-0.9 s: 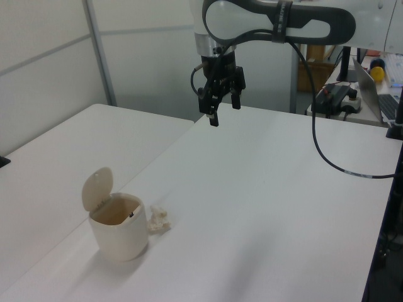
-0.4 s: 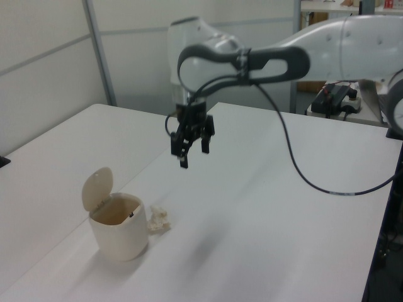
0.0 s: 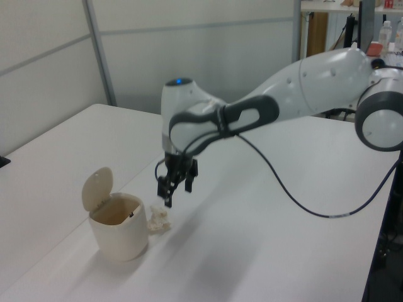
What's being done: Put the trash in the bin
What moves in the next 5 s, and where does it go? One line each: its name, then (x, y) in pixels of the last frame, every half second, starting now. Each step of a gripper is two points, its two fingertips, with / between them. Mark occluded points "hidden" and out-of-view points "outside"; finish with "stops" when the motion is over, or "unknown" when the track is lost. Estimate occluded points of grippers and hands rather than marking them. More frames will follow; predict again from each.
crumpled white paper: (159, 220) (159, 220) (152, 222) (153, 203) (151, 184) (133, 187) (122, 206) hidden hidden hidden hidden
gripper: (188, 192)/(170, 205) (171, 216)/(153, 230) (162, 216)/(154, 221) (161, 201)/(161, 201) (160, 179)/(160, 179) (141, 182)/(141, 183) (122, 195)/(120, 195) (137, 186)/(122, 193) (195, 153)/(174, 166) (225, 128)/(207, 145) (230, 123)/(212, 139)

